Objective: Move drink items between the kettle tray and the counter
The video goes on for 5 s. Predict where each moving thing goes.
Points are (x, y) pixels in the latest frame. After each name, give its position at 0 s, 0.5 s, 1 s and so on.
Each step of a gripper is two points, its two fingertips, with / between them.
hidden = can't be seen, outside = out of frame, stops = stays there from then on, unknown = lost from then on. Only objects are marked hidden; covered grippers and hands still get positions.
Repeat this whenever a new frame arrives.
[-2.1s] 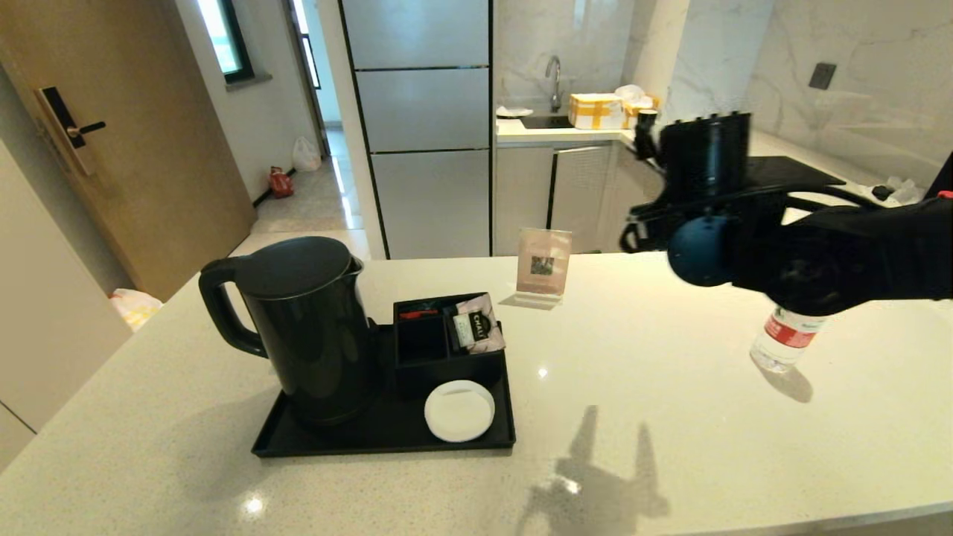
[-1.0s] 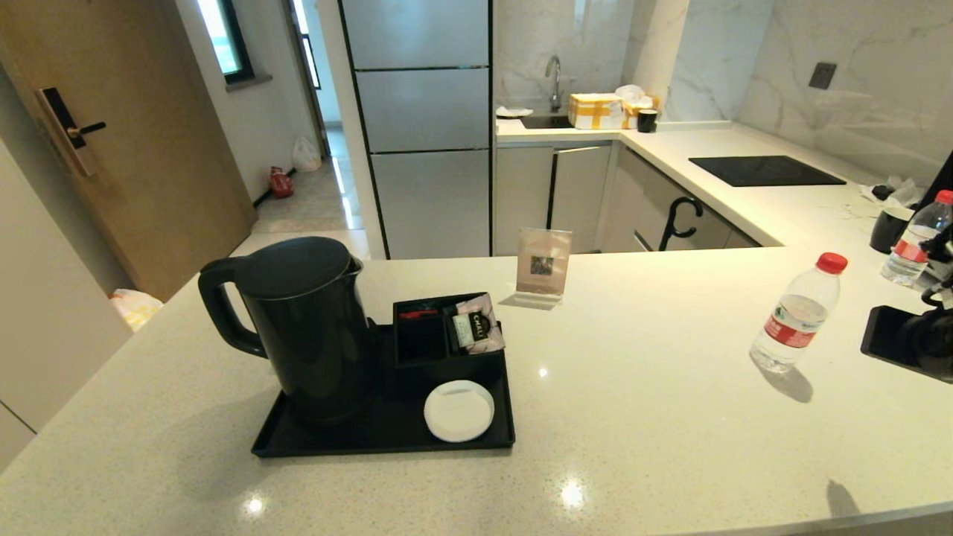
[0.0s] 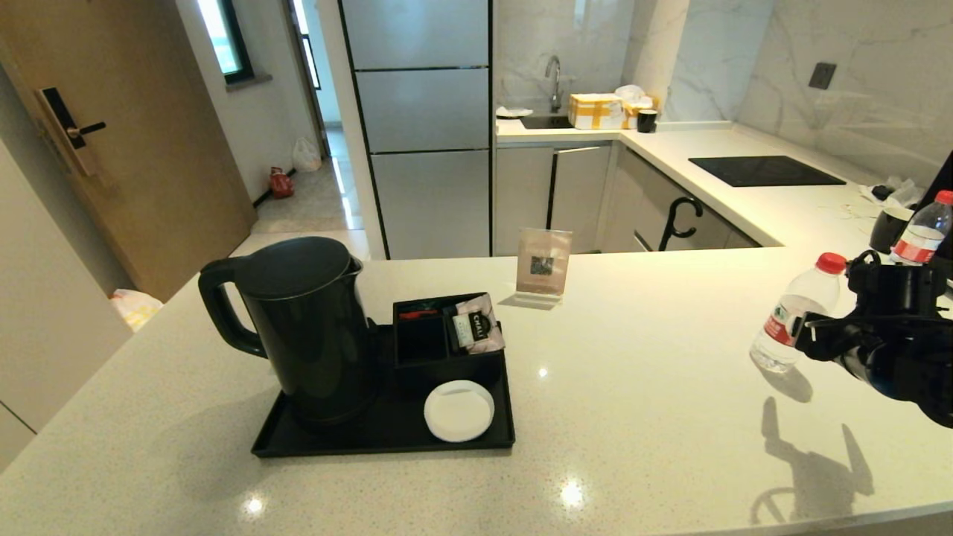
clear water bottle with red cap: (795, 316) (795, 316) (795, 316) (787, 312) (748, 293) (611, 282) (526, 301) (472, 328) (454, 351) (457, 359) (456, 364)
robot's right gripper: (785, 325)/(858, 344) (762, 313)/(837, 330) (754, 305)/(828, 320) (769, 308)/(811, 316) (736, 291)/(773, 296) (579, 277)/(616, 274) (475, 298)/(512, 292) (444, 335)/(482, 327) (438, 350)/(474, 342) (437, 357)/(472, 350) (430, 358)/(473, 350)

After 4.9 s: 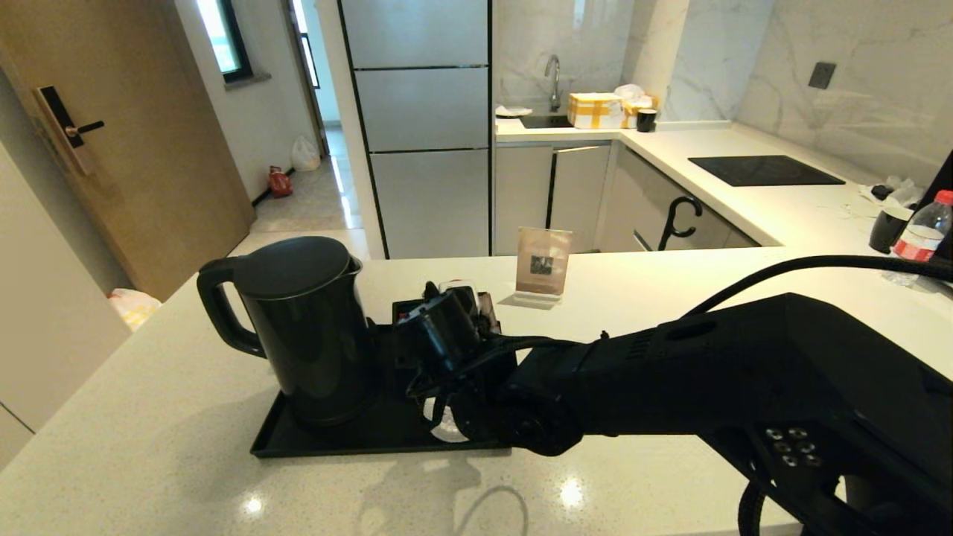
robot's right gripper: (435, 357)/(470, 350) (423, 359)/(480, 349) (426, 370)/(494, 356) (439, 384)/(521, 364) (622, 327)/(666, 321) outside outside outside outside outside outside

